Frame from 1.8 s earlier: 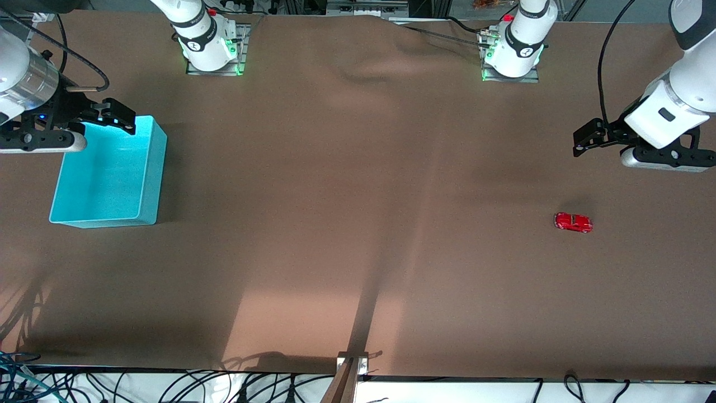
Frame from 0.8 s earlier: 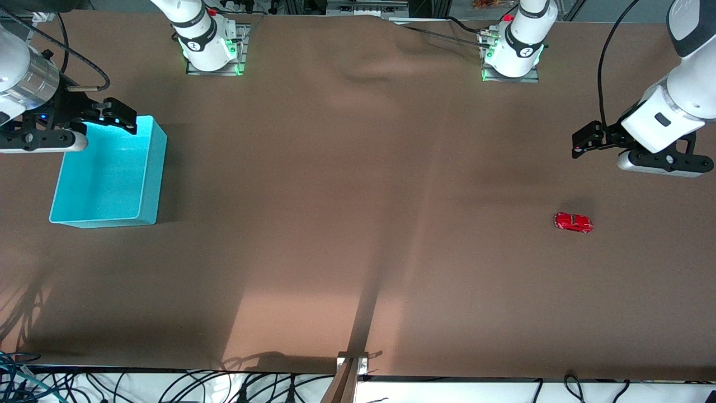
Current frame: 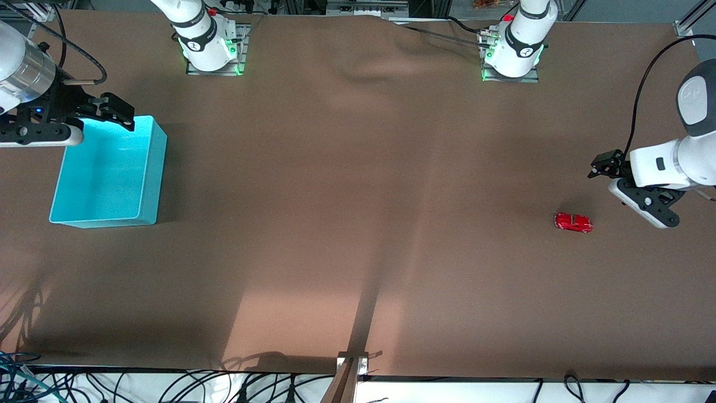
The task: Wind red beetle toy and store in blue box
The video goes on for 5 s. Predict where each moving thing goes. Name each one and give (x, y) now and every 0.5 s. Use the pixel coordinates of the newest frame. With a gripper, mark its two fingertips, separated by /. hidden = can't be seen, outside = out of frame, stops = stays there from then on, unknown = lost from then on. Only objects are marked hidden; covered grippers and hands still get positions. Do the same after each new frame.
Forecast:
red beetle toy car: (574, 223) (574, 223) (574, 223) (574, 223) (574, 222) (574, 222) (585, 222) (606, 222) (623, 223) (626, 223) (609, 223)
right gripper: (588, 177)/(616, 195) (590, 201)/(605, 232) (582, 210)/(586, 242) (576, 211)/(578, 238) (576, 213)/(575, 232) (576, 214)/(574, 229) (588, 214)/(587, 230) (610, 214)/(611, 230) (629, 215)/(630, 230) (632, 215)/(633, 231) (628, 213)/(630, 240)

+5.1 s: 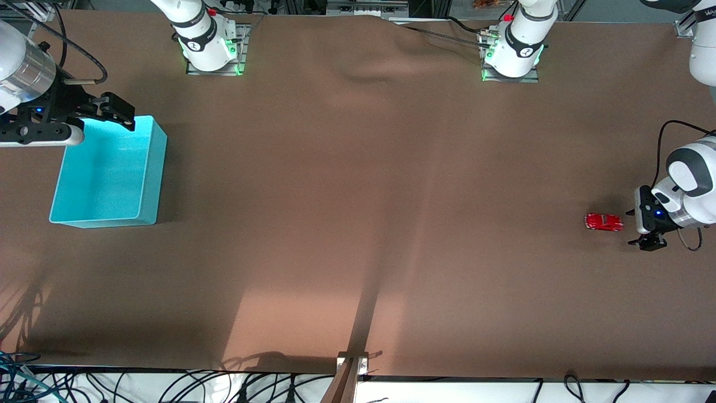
red beetle toy car: (604, 223) (489, 210) (347, 194) (238, 184) (182, 179) stops
left gripper: (132, 130)/(84, 127) (132, 130)/(84, 127) (132, 130)/(84, 127) (133, 131)/(85, 127) (136, 133)/(88, 132) (140, 137)/(104, 155) (152, 148)/(132, 180) (168, 156)/(156, 189) (178, 162)/(172, 192) (183, 170)/(180, 188) (183, 172)/(180, 188)
right gripper: (626, 213)/(629, 243) (632, 215)/(636, 246) (651, 219)/(660, 252) (661, 219)/(679, 253) (662, 222)/(693, 255) (608, 221)/(640, 245) (569, 210)/(606, 225) (577, 176)/(622, 184) (577, 160)/(627, 167) stops

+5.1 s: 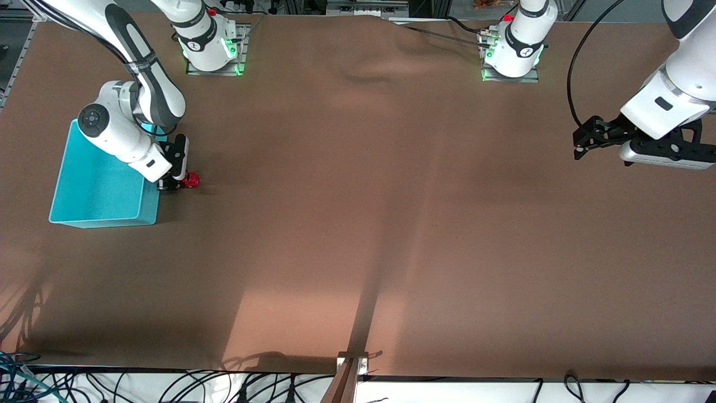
red beetle toy car: (181, 180) (170, 183) (145, 174) (93, 148) (102, 138) (115, 138) (121, 138) (131, 143) stops
left gripper: (182, 172)/(180, 188) (172, 175)/(169, 191) (145, 166)/(142, 183) (89, 139)/(85, 158) (98, 130)/(95, 147) (113, 130)/(110, 147) (119, 130)/(115, 146) (128, 124)/(124, 154) (111, 135)/(114, 169) (101, 122)/(86, 156) (102, 111)/(66, 130)
right gripper: (576, 159)/(626, 165) (582, 159)/(633, 166) (585, 160)/(636, 166) (583, 161)/(634, 167) (586, 161)/(638, 167) (587, 161)/(639, 167) (585, 161)/(637, 167) (584, 162)/(635, 168) (590, 162)/(641, 168) stops

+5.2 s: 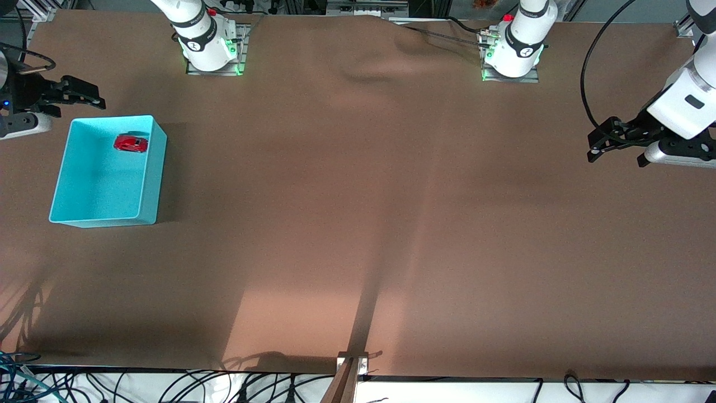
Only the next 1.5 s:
left gripper: (105, 107)/(60, 115) (124, 92)/(78, 91) (124, 88)/(77, 83) (113, 121)/(66, 123)

